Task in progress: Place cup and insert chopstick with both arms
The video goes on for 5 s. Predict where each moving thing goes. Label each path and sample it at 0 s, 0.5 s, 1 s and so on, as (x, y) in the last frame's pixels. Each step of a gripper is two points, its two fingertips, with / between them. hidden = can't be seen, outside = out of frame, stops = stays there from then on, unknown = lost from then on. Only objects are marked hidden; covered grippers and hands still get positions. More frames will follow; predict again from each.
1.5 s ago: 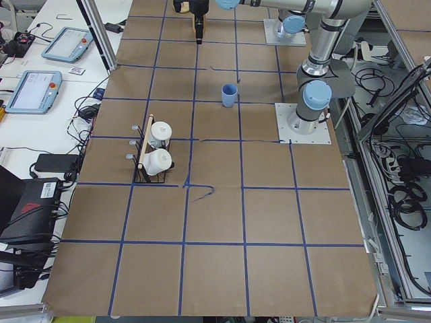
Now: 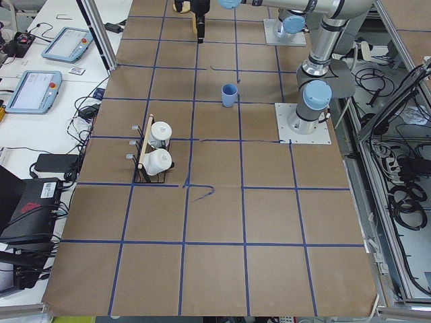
robot's left gripper: (201, 44)/(200, 30) (201, 44)/(199, 30) (201, 44)/(199, 30) (201, 43)/(199, 30) (201, 43)/(199, 30) (201, 44)/(200, 30) (201, 45)/(200, 31) (204, 53)/(203, 39) (218, 77)/(216, 65) (229, 90)/(227, 79) (231, 93)/(229, 85)
robot's right gripper: outside outside outside outside outside outside outside outside outside (192, 1)/outside (190, 5)/outside

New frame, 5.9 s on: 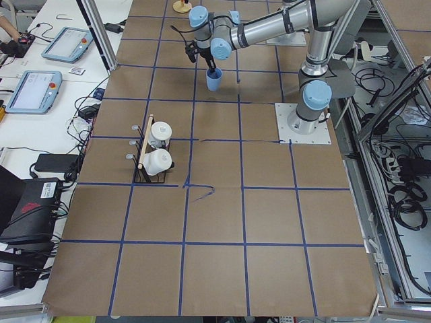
blue cup: (214, 79) (206, 73) (199, 66) (191, 59) stops
pink chopstick: hidden hidden hidden hidden hidden hidden (182, 10) (183, 20) (184, 35) (183, 44) (182, 50)
robot's left gripper: (214, 75)/(214, 74) (207, 56)/(207, 56) (194, 53)/(194, 52) (194, 54)/(191, 48) (188, 46)/(182, 32) (191, 33)/(188, 18) (199, 46)/(201, 33) (202, 50)/(204, 37) stops
robot's right gripper: (187, 5)/(186, 2) (187, 5)/(186, 3) (186, 4)/(186, 3) outside outside outside outside (174, 9)/(174, 9) (178, 24)/(177, 23) (180, 25)/(178, 21) (188, 15)/(185, 6)

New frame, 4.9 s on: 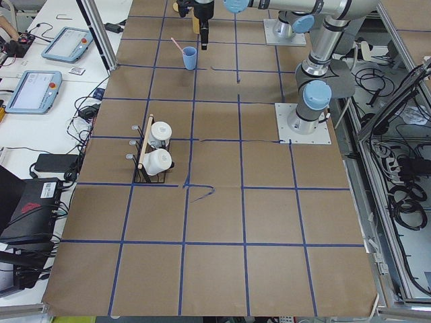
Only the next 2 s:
robot's right gripper: (186, 16)/(183, 8) (200, 6)/outside (207, 1)/outside outside outside

